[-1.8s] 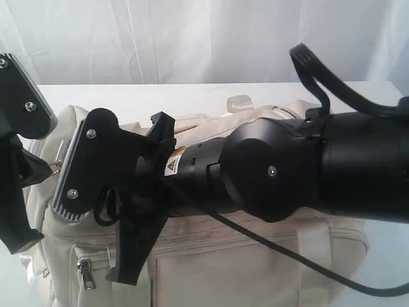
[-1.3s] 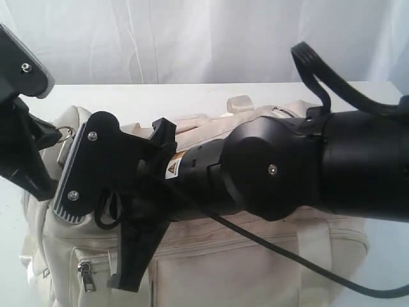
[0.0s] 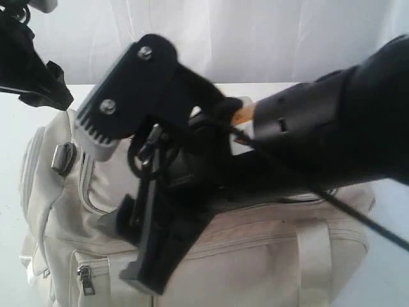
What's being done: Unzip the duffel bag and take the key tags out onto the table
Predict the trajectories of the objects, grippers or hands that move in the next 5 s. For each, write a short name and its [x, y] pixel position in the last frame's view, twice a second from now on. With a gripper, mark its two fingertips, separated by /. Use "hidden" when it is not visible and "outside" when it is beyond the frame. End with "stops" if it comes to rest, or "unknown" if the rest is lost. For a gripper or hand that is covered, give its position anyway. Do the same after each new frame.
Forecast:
beige duffel bag: [196, 209] [196, 209] [196, 209] [196, 209] [196, 201] [196, 189] [196, 196] [196, 205] stops
robot's left gripper: [37, 85]/[74, 102] [128, 155]/[137, 177] [156, 171]/[154, 218] [190, 170]/[196, 201] [199, 105]/[201, 111] [134, 41]/[138, 45] [116, 46]/[147, 76] [101, 8]/[140, 30] [162, 143]/[162, 144] [105, 162]/[107, 163] [90, 156]/[91, 158]
robot's right gripper: [106, 225]/[145, 162] [364, 130]/[364, 130] [343, 155]/[343, 155] [340, 153]/[340, 153] [340, 152]/[340, 152] [337, 154]/[337, 153] [327, 163]/[327, 163] [327, 164]/[328, 164] [327, 159]/[327, 158] [340, 138]/[340, 138] [247, 123]/[247, 123]

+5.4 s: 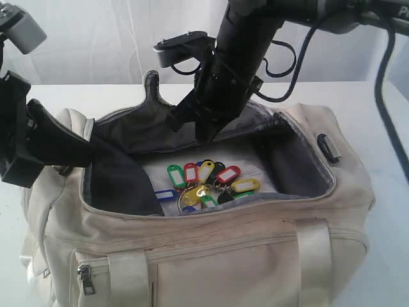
beige duffel bag: [196, 205] [196, 205] [196, 205] [196, 205] [196, 205] [196, 205] [196, 205] [196, 205] [196, 205] [192, 205] [183, 205]
ring of colorful key tags: [206, 187] [206, 187] [207, 188] [205, 188] [207, 176] [215, 147] [223, 118] [317, 71] [364, 181] [384, 251] [372, 263]
robot's right gripper: [199, 140]/[199, 140] [197, 141]/[217, 129] [189, 179]/[217, 162] [205, 194]/[221, 184] [200, 167]/[210, 162] [199, 131]/[210, 125] [215, 58]/[229, 51] outside outside [364, 213]/[382, 204] [294, 205]/[294, 205]

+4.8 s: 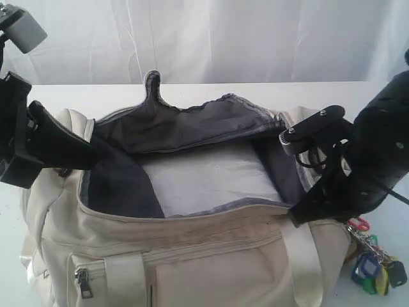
beige duffel bag: [188, 206] [176, 205] [184, 203] [184, 203] [184, 203] [184, 203] [181, 202] [178, 201] stops
ring of colorful key tags: [374, 258] [369, 272] [369, 272] [371, 274] [373, 276] [374, 278] [366, 275] [358, 272] stops
robot's left gripper: [93, 156]/[94, 158] [94, 156]/[96, 157] [94, 157]/[96, 158] [97, 157]/[99, 159] [97, 158]/[99, 159] [97, 157]/[99, 159] [97, 157]/[99, 159] [54, 126]/[56, 128] outside outside outside
robot's right gripper: [321, 216]/[336, 209] [283, 194]/[284, 194] [374, 213]/[374, 213] outside outside outside [312, 247]/[312, 247] [374, 232]/[374, 232] outside outside outside

